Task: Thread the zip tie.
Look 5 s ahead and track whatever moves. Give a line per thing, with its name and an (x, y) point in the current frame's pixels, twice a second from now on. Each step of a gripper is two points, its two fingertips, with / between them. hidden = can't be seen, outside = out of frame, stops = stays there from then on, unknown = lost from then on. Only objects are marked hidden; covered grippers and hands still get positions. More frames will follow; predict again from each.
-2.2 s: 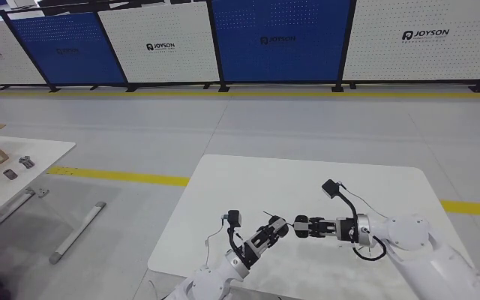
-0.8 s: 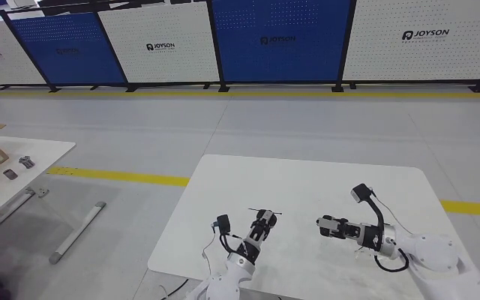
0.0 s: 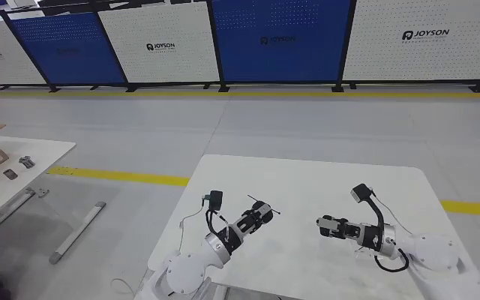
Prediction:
black zip tie: (264, 204) (263, 189) (267, 194) (272, 205) (276, 210) (273, 196) (275, 194) (282, 208) (282, 216) stops
robot's left gripper: (271, 204)/(271, 204) (270, 188)/(270, 188) (274, 192)/(274, 192) (281, 208)/(281, 208) (283, 216)/(283, 215) (281, 188)/(281, 188) (282, 192)/(282, 192) (290, 210)/(290, 210) (289, 217)/(289, 217) stops
robot's right gripper: (318, 221)/(319, 225) (318, 221)/(319, 225) (318, 221)/(319, 225) (318, 221)/(319, 225) (318, 221)/(319, 225) (318, 221)/(319, 225) (318, 221)/(319, 225) (318, 221)/(319, 225) (318, 221)/(319, 225) (314, 217)/(325, 219) (323, 217)/(346, 222)

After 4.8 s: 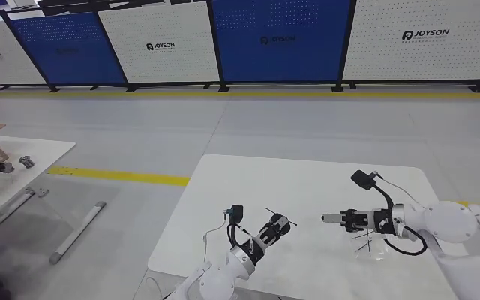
robot's right gripper: (322, 218)/(344, 222) (324, 215)/(347, 221) (338, 218)/(371, 225) (338, 220)/(376, 228) (338, 223)/(378, 229) (337, 228)/(378, 232) (351, 233)/(381, 238) (359, 236)/(379, 240) (360, 237)/(377, 240) (360, 238)/(372, 241) (361, 238)/(370, 240)

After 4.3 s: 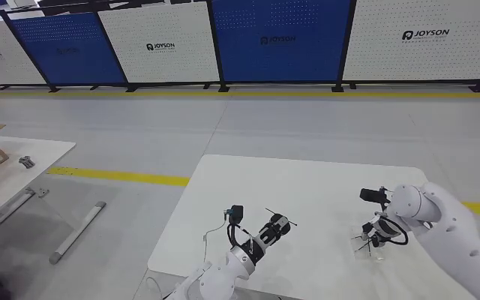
black zip tie: (369, 242) (370, 240) (370, 238) (371, 234) (372, 222) (373, 209) (371, 206) (364, 203) (348, 206) (345, 207) (341, 207)
robot's right gripper: (359, 238)/(373, 241) (362, 239)/(369, 240) (365, 239)/(366, 239) (369, 229)/(369, 229) (372, 226)/(373, 226) (372, 207)/(372, 207) (372, 206)/(372, 206) (362, 201)/(362, 201) (347, 205)/(347, 205) (338, 202)/(338, 203) (335, 205)/(336, 205)

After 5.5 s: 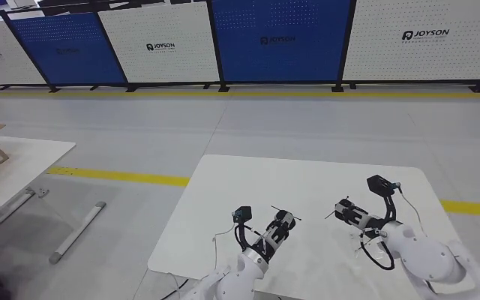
black zip tie: (337, 208) (343, 209) (349, 211) (341, 214) (330, 217) (328, 217) (323, 217) stops
robot's right gripper: (335, 205)/(335, 206) (351, 210)/(351, 211) (348, 207)/(348, 208) (340, 211)/(340, 211) (329, 214)/(329, 214) (327, 214)/(327, 214) (322, 214)/(322, 214) (318, 214)/(319, 214) stops

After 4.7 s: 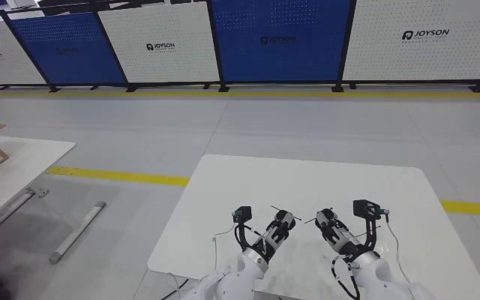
black zip tie: (319, 215) (325, 217) (331, 218) (351, 214) (345, 211) (340, 210) (335, 210) (327, 210) (321, 209) (317, 207) (314, 208)
robot's right gripper: (317, 212)/(318, 212) (333, 210)/(333, 210) (329, 215)/(329, 215) (350, 210)/(350, 210) (344, 208)/(344, 208) (333, 207)/(333, 208) (333, 207)/(333, 208) (321, 208)/(321, 208) (320, 205)/(320, 205) (314, 204)/(314, 204) (313, 206)/(313, 206)

